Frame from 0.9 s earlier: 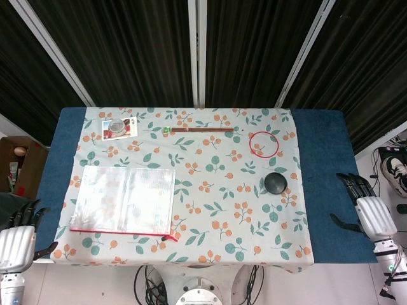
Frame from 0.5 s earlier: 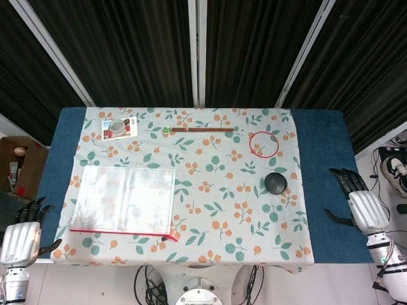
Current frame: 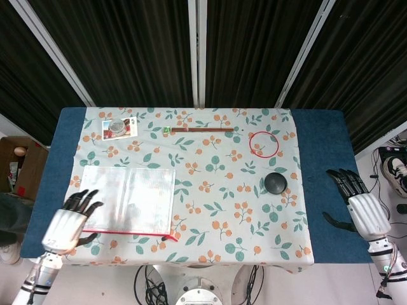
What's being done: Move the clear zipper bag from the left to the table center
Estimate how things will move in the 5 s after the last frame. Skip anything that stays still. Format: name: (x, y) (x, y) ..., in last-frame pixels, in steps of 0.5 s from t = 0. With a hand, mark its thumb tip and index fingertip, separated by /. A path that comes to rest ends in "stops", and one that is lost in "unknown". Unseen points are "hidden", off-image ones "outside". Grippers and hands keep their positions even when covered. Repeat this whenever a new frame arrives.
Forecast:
clear zipper bag with red zip: (124, 200) (124, 200) (124, 200) (124, 200) (123, 200) (124, 195) (125, 200) (127, 214) (128, 219) stops
left robot hand: (97, 234)/(103, 203) (165, 245)/(179, 226) (169, 243)/(182, 224) (172, 240)/(181, 225) (172, 238)/(180, 226) (166, 221)/(169, 214) (163, 214)/(163, 209) (160, 212)/(158, 207) (153, 210)/(151, 203) (153, 210)/(151, 203) (147, 207)/(145, 201)
right robot hand: (323, 212)/(326, 171) (322, 213)/(325, 172) (322, 212)/(326, 172) (326, 213)/(329, 173) (326, 214)/(329, 173) (308, 206)/(307, 164) (267, 200)/(252, 161) (211, 197)/(183, 167) (182, 194)/(156, 167) (169, 203)/(143, 176) (160, 210)/(145, 191)

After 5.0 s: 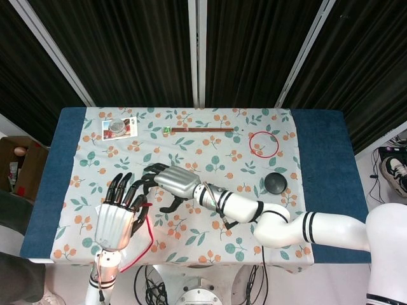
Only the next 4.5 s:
clear zipper bag with red zip: (128, 219) (130, 215) (136, 202) (144, 190) (156, 179) (177, 175) (191, 173) (196, 179) (206, 194) (210, 201)
left robot hand: (147, 207)/(145, 201) (143, 206)/(141, 200) (141, 203)/(140, 198) (145, 202)/(144, 197) (144, 205)/(142, 200) (146, 211)/(145, 207) (139, 212)/(137, 207) (138, 213)/(138, 198) (120, 207)/(112, 174) (83, 206)/(72, 173)
right robot hand: (160, 210)/(145, 191) (154, 200)/(148, 190) (153, 187)/(149, 180) (156, 178)/(154, 171) (166, 164)/(165, 158) (189, 166)/(189, 161) (213, 161)/(212, 156) (218, 174)/(217, 168) (242, 213)/(220, 181) (274, 209)/(260, 175)

